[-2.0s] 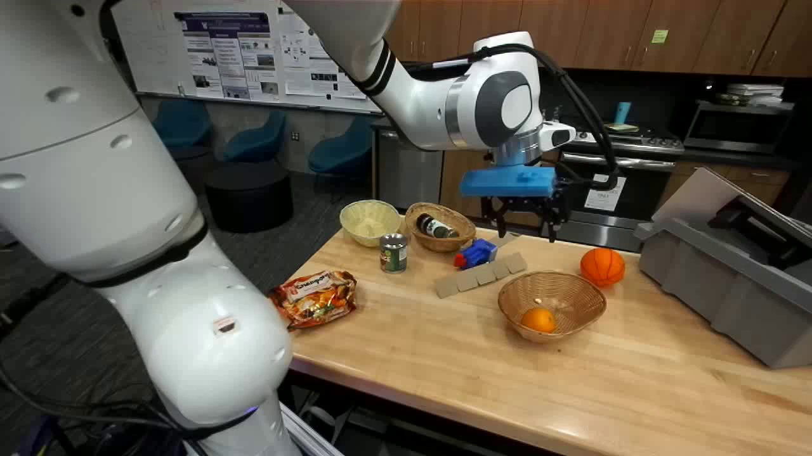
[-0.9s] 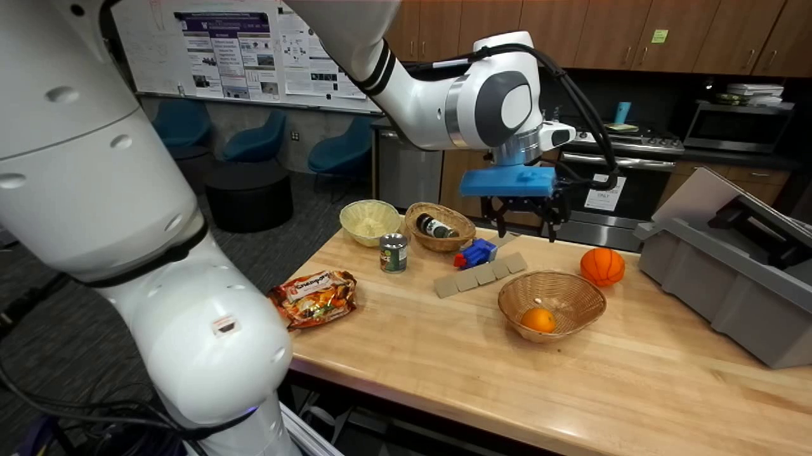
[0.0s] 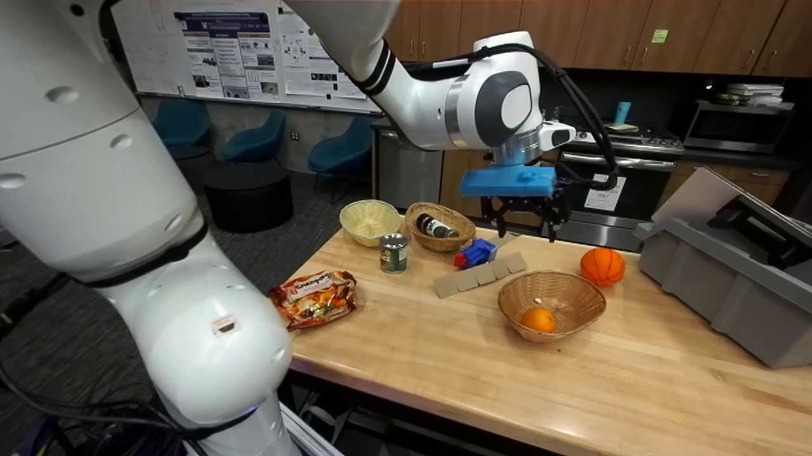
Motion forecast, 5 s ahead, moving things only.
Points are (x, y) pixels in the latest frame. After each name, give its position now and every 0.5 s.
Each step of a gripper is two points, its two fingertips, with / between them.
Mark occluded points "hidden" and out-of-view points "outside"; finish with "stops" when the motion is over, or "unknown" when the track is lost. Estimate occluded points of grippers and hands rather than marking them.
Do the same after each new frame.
gripper: (551, 241)/(505, 237) (551, 241)/(505, 237) (551, 241)/(505, 237) (551, 241)/(505, 237) (551, 241)/(505, 237) (549, 237)/(503, 233) (539, 218)/(495, 218) (521, 213)/(477, 215) (505, 210)/(463, 213) (497, 198)/(457, 203) (495, 195)/(457, 204)

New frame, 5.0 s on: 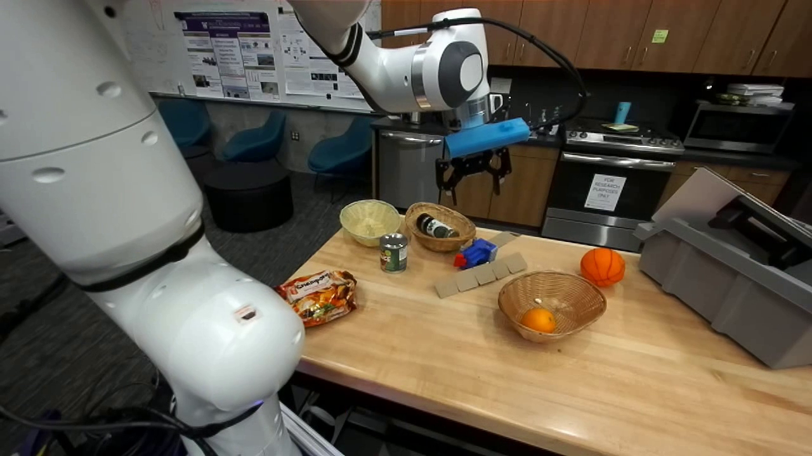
gripper: (495, 195)/(457, 204) (497, 209)/(459, 223) (460, 207)/(426, 227) (420, 205)/(389, 227) (402, 203)/(372, 225) (396, 221)/(365, 242) (397, 233)/(364, 251) (416, 230)/(382, 247) (425, 227)/(392, 243) (408, 223)/(375, 236) (406, 226)/(373, 238)

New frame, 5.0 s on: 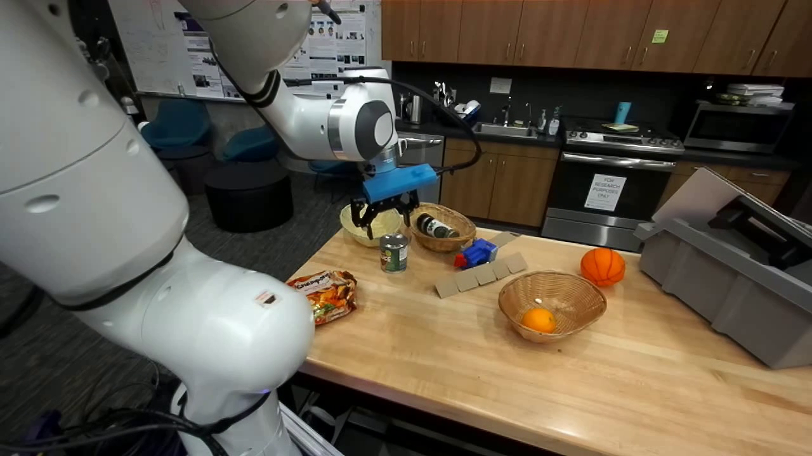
gripper: (406, 226)/(373, 238) (397, 235)/(363, 245) (395, 240)/(361, 250) (423, 235)/(389, 247) (436, 230)/(401, 243) (435, 227)/(401, 240) (427, 223)/(393, 236) (409, 220)/(375, 231) (406, 223)/(372, 234) (409, 232)/(374, 242) (405, 238)/(370, 248)

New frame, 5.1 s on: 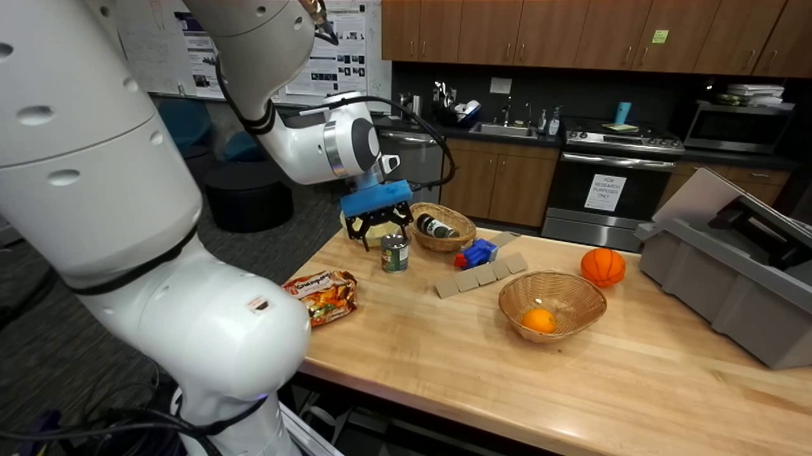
gripper: (404, 239)/(370, 249) (406, 239)/(372, 248) (425, 240)/(391, 251) (431, 238)/(397, 250) (420, 240)/(386, 249) (417, 239)/(383, 245) (414, 235)/(380, 240) (435, 224)/(400, 232) (430, 222)/(395, 230) (418, 226)/(382, 231) (415, 233)/(380, 237)

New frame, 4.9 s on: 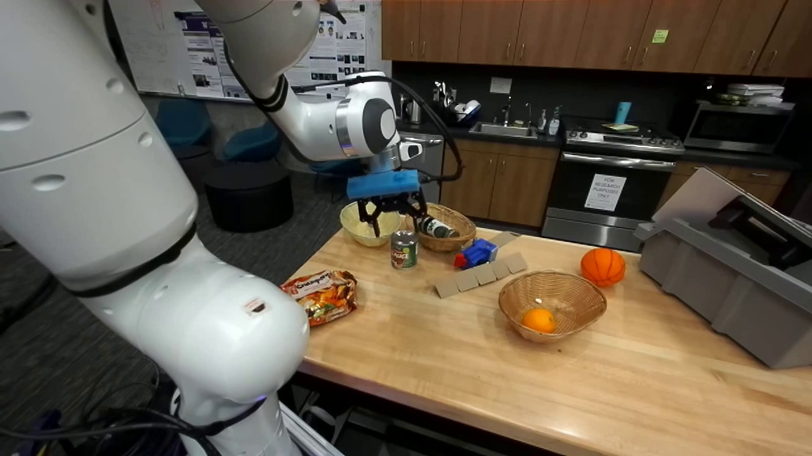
green labeled tin can: (403, 250) (403, 250) (404, 251) (405, 254) (407, 255) (407, 256) (407, 256) (410, 256) (416, 257) (423, 258) (425, 258)
gripper: (416, 232)/(380, 236) (410, 241)/(375, 243) (408, 243)/(373, 245) (420, 245)/(384, 247) (430, 245)/(394, 248) (427, 245)/(392, 248) (425, 254)/(390, 256) (424, 257)/(395, 258) (431, 254)/(403, 257) (441, 242)/(412, 247) (440, 236)/(410, 242)

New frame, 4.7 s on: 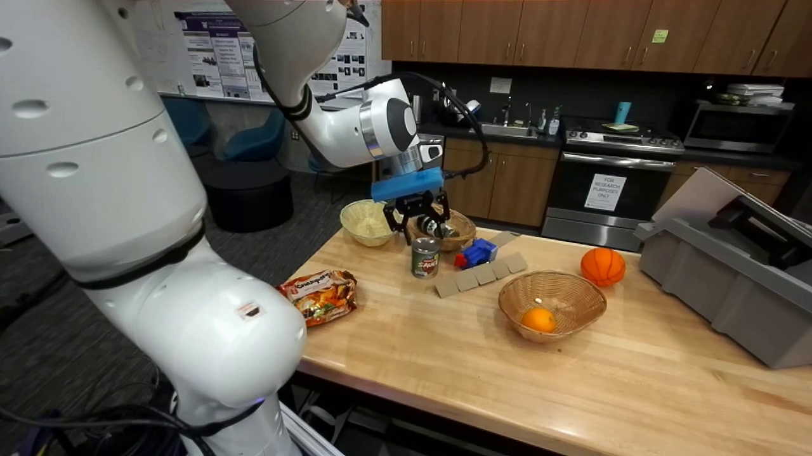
green labeled tin can: (425, 258) (425, 258) (425, 258) (425, 258) (431, 258) (437, 258) (440, 258) stops
gripper: (441, 238)/(412, 244) (441, 235)/(409, 242) (441, 235)/(405, 241) (437, 245)/(401, 247) (449, 254)/(413, 255) (463, 263)/(426, 263) (462, 254)/(426, 255) (457, 247)/(422, 249) (457, 256)/(422, 257) (458, 261)/(428, 261) (460, 259)/(430, 260)

